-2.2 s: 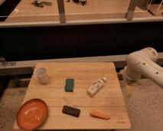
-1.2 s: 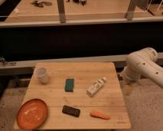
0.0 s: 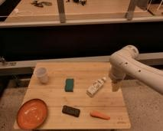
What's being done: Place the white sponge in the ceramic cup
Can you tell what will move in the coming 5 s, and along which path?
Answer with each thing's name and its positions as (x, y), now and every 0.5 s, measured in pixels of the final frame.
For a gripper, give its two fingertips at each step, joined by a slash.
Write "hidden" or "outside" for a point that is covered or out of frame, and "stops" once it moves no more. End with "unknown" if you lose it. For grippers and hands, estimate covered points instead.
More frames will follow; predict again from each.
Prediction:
robot's right gripper: (114, 90)/(110, 75) (107, 88)/(101, 73) (102, 85)/(95, 71) (98, 82)/(89, 67) (93, 80)/(82, 65) (88, 78)/(76, 65) (84, 78)/(72, 66) (82, 78)/(69, 67) (80, 80)/(66, 71) (79, 82)/(65, 74) (78, 83)/(63, 76)

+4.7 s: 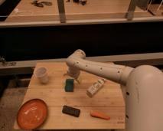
green and white sponge: (69, 85) (69, 85) (69, 85) (69, 85) (69, 85) (69, 85) (68, 84) (67, 83) (65, 80) (62, 78) (60, 75)
robot's right gripper: (78, 82)/(64, 75) (77, 84)/(63, 77) (76, 84)/(62, 79) (76, 85)/(61, 80) (75, 84)/(62, 80) (73, 83)/(63, 80) (72, 82)/(64, 79) (69, 77)/(67, 76) (66, 74)/(65, 74) (64, 72)/(62, 72) (62, 70)/(59, 70)

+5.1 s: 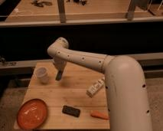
green and white sponge: (59, 75) (56, 73) (53, 72) (49, 71) (46, 70) (46, 69) (44, 68) (44, 67) (44, 67) stops
robot's right gripper: (61, 70)/(58, 69) (57, 68)/(55, 68) (54, 66)/(52, 66) (50, 65)/(48, 65) (47, 64)/(44, 64) (47, 63)/(43, 63) (46, 62)/(41, 62) (45, 62)/(41, 62) (45, 61)/(41, 61) stops

